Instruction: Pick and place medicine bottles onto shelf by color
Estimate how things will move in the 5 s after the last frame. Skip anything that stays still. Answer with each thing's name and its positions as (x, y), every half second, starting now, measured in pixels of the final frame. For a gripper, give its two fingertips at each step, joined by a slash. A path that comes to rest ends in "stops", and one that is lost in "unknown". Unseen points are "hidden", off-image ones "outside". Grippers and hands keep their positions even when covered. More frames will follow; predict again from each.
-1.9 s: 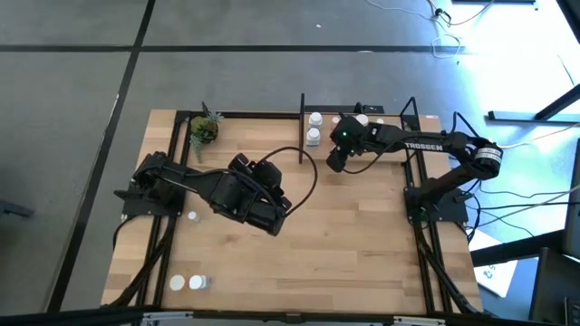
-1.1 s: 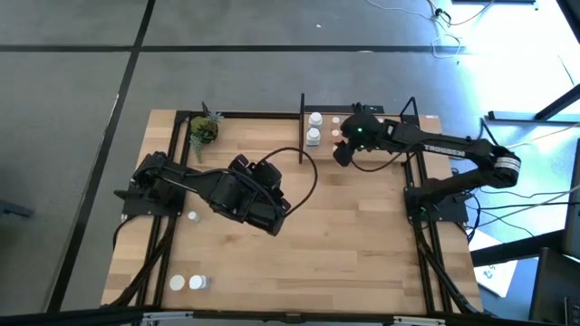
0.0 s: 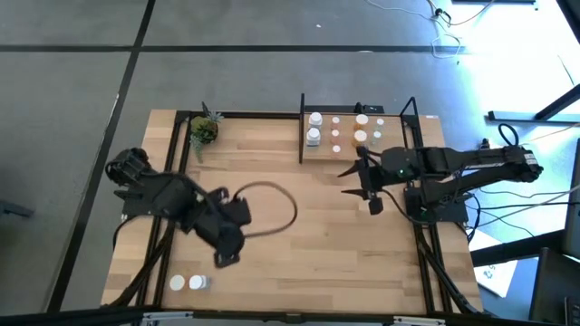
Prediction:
robot's left gripper: (239, 224)/(242, 240) (202, 259)/(206, 275) (189, 275)/(191, 291) (185, 282)/(185, 299) (188, 280)/(188, 296) (192, 279)/(194, 295) (193, 280)/(195, 296) (192, 277)/(196, 294) (192, 271)/(197, 293) (193, 270)/(197, 291) (197, 270)/(201, 291)
robot's right gripper: (341, 191)/(338, 177) (344, 204)/(339, 190) stops

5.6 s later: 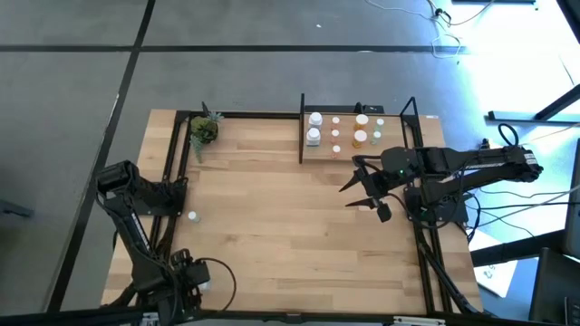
white medicine bottle: (200, 283) (203, 279) (207, 276) hidden hidden hidden hidden (287, 208) stops
robot's left gripper: (197, 272)/(201, 293) (197, 272)/(202, 288) (204, 272)/(208, 281) (219, 268)/(224, 278) (260, 234)/(264, 244) (277, 201)/(282, 209) (283, 199)/(288, 207) (285, 203)/(291, 210) (285, 202)/(291, 209) (284, 201)/(291, 210) (282, 196)/(293, 209)

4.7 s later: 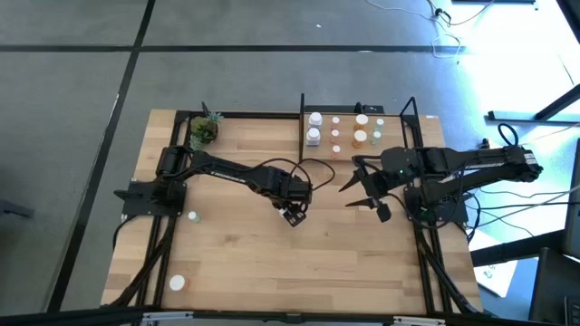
robot's left gripper: (284, 201)/(292, 211) (283, 193)/(294, 208) (270, 193)/(282, 210) (261, 207)/(276, 223) (254, 225)/(269, 241) (243, 227)/(259, 243) (240, 225)/(256, 240) (240, 225)/(256, 240) (240, 225)/(256, 240) (240, 220)/(256, 235) (261, 204)/(273, 221)
robot's right gripper: (345, 206)/(339, 192) (345, 206)/(339, 192) (345, 206)/(339, 192) (345, 206)/(339, 192) (344, 203)/(339, 190) (343, 203)/(337, 189) (332, 203)/(328, 190) (308, 215)/(303, 202) (306, 208)/(303, 195) (319, 197)/(315, 184) (340, 192)/(336, 178)

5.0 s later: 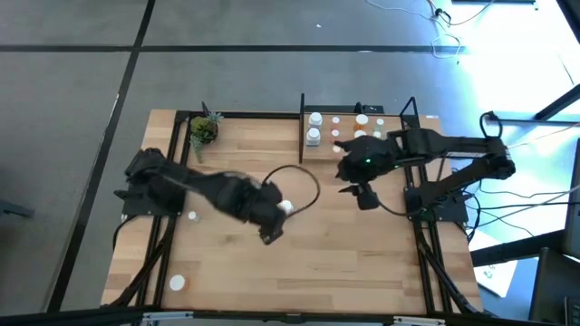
robot's left gripper: (261, 204)/(273, 221) (278, 190)/(291, 204) (280, 194)/(291, 209) (282, 195)/(293, 210) (281, 197)/(291, 211) (281, 196)/(291, 210) (280, 196)/(291, 210) (280, 196)/(291, 210) (281, 199)/(291, 213) stops

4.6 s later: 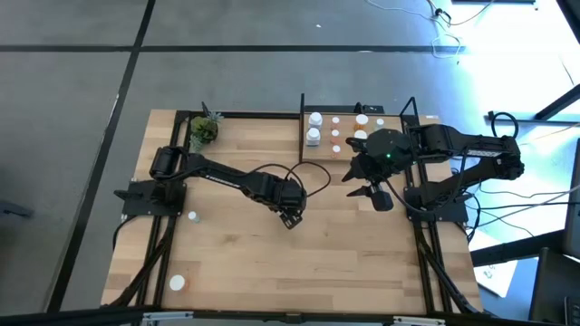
white medicine bottle: (285, 208) hidden hidden hidden hidden hidden (312, 197) stops
robot's left gripper: (282, 201)/(290, 211) (283, 203)/(289, 211) (292, 194)/(298, 203) (305, 174)/(309, 185) (315, 179)/(317, 190) (317, 186)/(319, 197) (315, 190)/(318, 200) stops
robot's right gripper: (347, 196)/(343, 182) (348, 196)/(344, 182) (358, 193)/(353, 178) (362, 180)/(360, 165) (366, 181)/(364, 166) stops

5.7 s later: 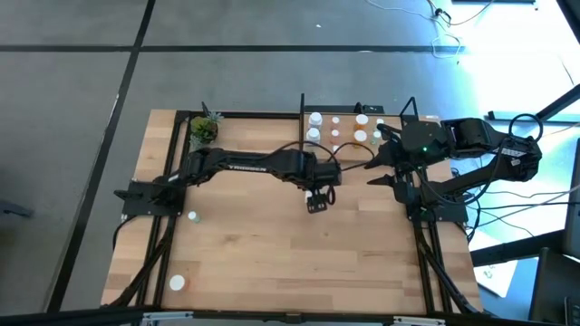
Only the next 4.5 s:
robot's left gripper: (316, 178)/(320, 197) (303, 172)/(310, 191) (283, 187)/(292, 206) (277, 198)/(290, 216) (272, 202)/(285, 221) (262, 192)/(275, 213) stops
robot's right gripper: (367, 184)/(365, 169) (367, 184)/(365, 169) (367, 184)/(365, 169) (355, 187)/(353, 173) (329, 203)/(325, 190) (314, 198)/(314, 186) (314, 198)/(314, 187) (315, 201)/(316, 192) (314, 198)/(315, 186) (311, 199)/(313, 187)

